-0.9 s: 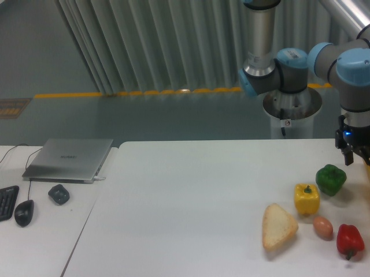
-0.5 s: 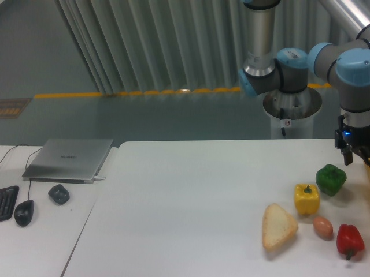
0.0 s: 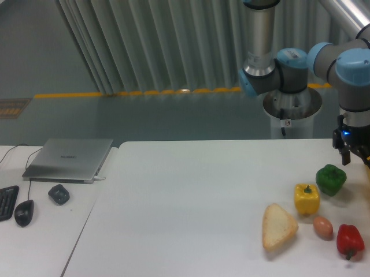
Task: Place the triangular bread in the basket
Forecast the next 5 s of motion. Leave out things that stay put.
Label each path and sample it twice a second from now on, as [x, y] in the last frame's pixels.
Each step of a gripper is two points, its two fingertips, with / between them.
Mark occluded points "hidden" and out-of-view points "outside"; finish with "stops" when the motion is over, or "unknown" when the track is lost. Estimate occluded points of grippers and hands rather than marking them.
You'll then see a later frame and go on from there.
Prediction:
gripper: outside/[347, 164] outside/[341, 164] [367, 179]/[334, 166] [337, 201]/[301, 192] [311, 221]/[276, 215] [286, 233]/[254, 224] [287, 239]/[256, 230] [287, 241]/[256, 232] [287, 244]/[256, 235] [279, 245]/[264, 240] [274, 238]/[274, 238]

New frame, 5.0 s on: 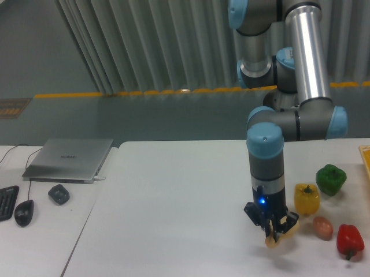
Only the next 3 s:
triangular bread: [281, 228] [302, 207] hidden hidden hidden hidden hidden
gripper: [274, 238]/[274, 238] [292, 216]/[292, 216] [329, 188]/[329, 188] outside outside outside outside

